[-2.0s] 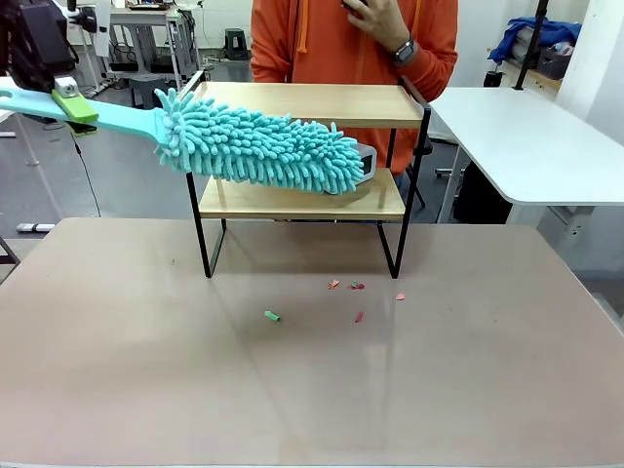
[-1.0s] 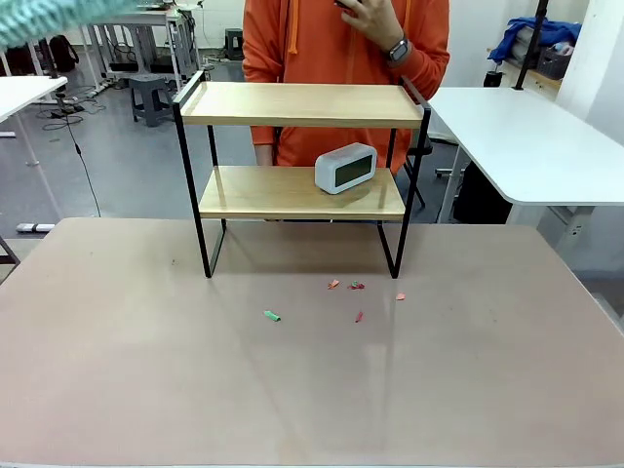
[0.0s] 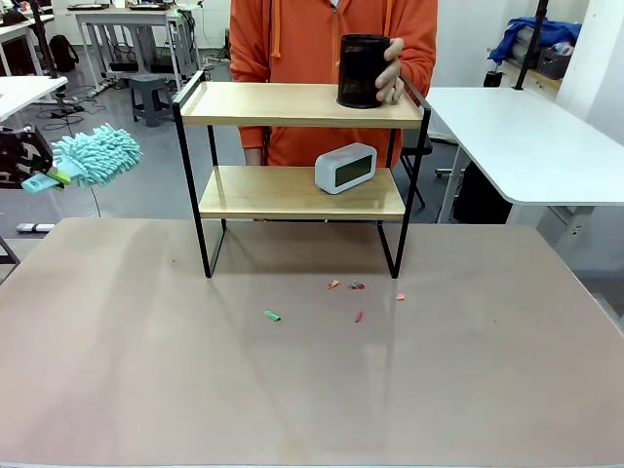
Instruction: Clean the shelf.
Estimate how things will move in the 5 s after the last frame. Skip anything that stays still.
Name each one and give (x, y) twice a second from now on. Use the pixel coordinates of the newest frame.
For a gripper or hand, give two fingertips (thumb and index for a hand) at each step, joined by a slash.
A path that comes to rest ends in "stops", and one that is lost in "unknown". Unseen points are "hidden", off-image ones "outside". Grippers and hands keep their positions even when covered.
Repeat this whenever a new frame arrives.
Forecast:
turquoise microfiber duster: (90, 159) (85, 157) (87, 157) (122, 145) (157, 133) (188, 141) (210, 215) (265, 254) (287, 261) (298, 262) (296, 259)
hand on the left: (267, 208)/(263, 221) (264, 208)/(259, 221) (267, 208)/(262, 221) (273, 207)/(268, 221) (279, 207)/(274, 221) (285, 207)/(280, 221) stops
hand on the right: (378, 42)/(386, 57) (363, 30)/(382, 68) (395, 202)/(399, 215) (396, 202)/(399, 216) (396, 202)/(399, 217) (397, 201)/(400, 217) (397, 199)/(401, 215) (398, 197)/(400, 214) stops
robot's left gripper: (67, 182)/(63, 186) (60, 178)/(56, 183) (62, 178)/(58, 183) (55, 164)/(52, 169) outside (45, 190)/(53, 194) (54, 217)/(61, 219) (105, 233)/(112, 236) (135, 241)/(142, 243) (144, 241)/(150, 244) (143, 240)/(149, 243)
robot's right gripper: outside outside outside outside outside outside outside (510, 257)/(503, 213) (422, 254)/(418, 202) (384, 296)/(379, 244) (381, 296)/(377, 258)

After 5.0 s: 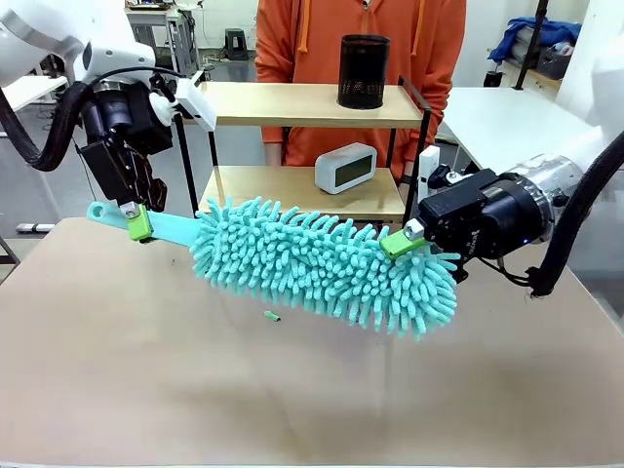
turquoise microfiber duster: (296, 259) (296, 257) (297, 260) (298, 266) (321, 281) (408, 226) (527, 119) hidden (600, 133) (590, 149) (588, 152)
hand on the right: (394, 196)/(396, 213) (394, 197)/(397, 214) (394, 197)/(397, 214) (394, 197)/(397, 214) (394, 197)/(397, 214) (395, 197)/(398, 214) (395, 197)/(398, 214) (397, 199)/(400, 214) (408, 204)/(412, 218) (545, 126)/(524, 159) (557, 123)/(538, 134)
robot's left gripper: (143, 240)/(149, 243) (144, 239)/(151, 241) (144, 239)/(150, 241) (129, 230)/(160, 243) (115, 203)/(158, 226) (65, 116)/(95, 154) (51, 77)/(73, 122) (62, 79)/(81, 124) stops
robot's right gripper: (381, 296)/(377, 258) (376, 290)/(376, 287) (378, 297)/(377, 288) (379, 301)/(379, 292) (386, 302)/(385, 293) (556, 335)/(560, 324) outside outside outside outside outside

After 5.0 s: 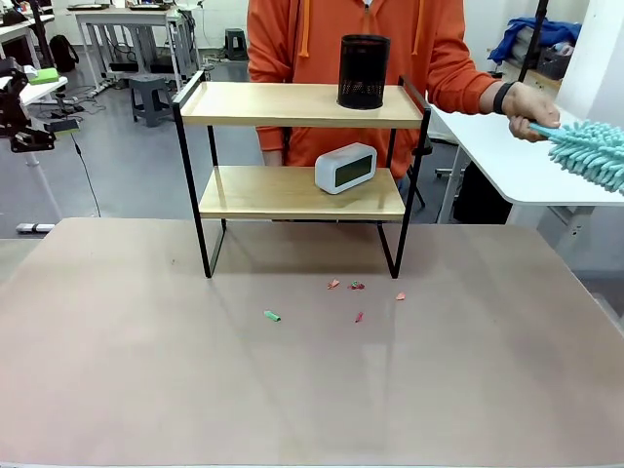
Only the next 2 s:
turquoise microfiber duster: (588, 152) (588, 150) (533, 116) (464, 74) (396, 33)
hand on the left: (288, 209)/(283, 221) (287, 209)/(282, 221) (281, 209)/(276, 221) (274, 210)/(268, 221) (267, 210)/(261, 221)
hand on the right: (557, 123)/(538, 134) (556, 120)/(538, 131) (510, 107)/(497, 117) (453, 91)/(445, 101) (397, 75)/(393, 84)
robot's left gripper: (58, 78)/(78, 123) (58, 78)/(78, 123) (58, 78)/(78, 123) (70, 79)/(95, 129) (130, 163)/(143, 215)
robot's right gripper: outside outside outside outside (514, 245)/(527, 192)

